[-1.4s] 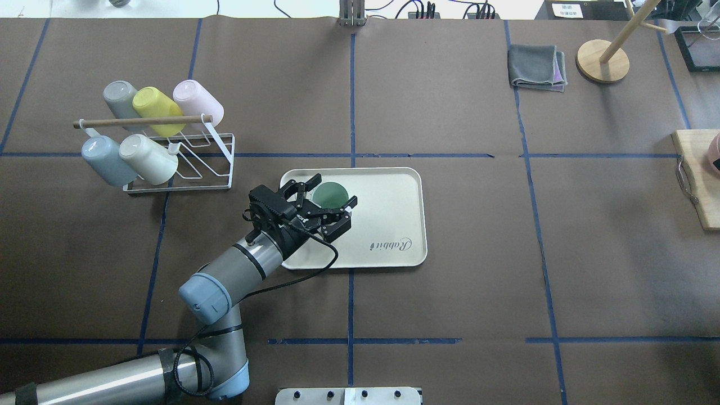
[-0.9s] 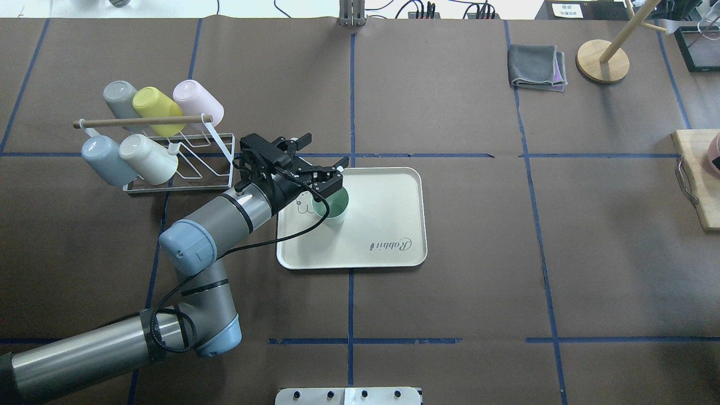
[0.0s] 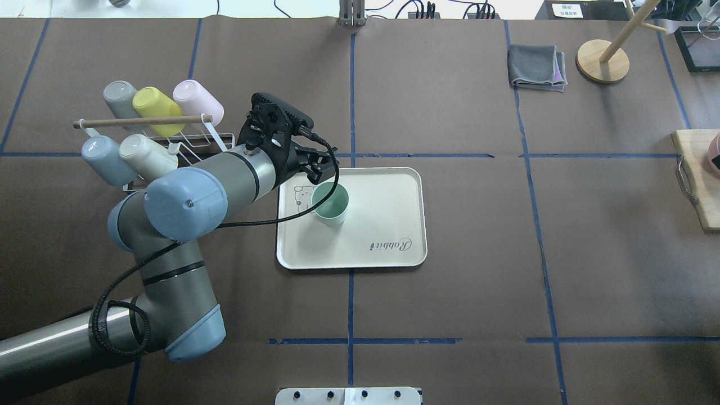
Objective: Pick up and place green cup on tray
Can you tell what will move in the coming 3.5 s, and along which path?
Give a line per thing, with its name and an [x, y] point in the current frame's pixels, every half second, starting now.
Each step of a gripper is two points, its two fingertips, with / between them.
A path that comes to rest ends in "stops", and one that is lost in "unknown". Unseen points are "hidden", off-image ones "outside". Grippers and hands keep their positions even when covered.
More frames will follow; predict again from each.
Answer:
robot's left gripper: [293, 126]/[333, 150] [232, 121]/[274, 144] [127, 113]/[175, 128] outside/[34, 117] outside outside outside outside
robot's right gripper: [717, 164]/outside outside outside outside outside outside outside outside

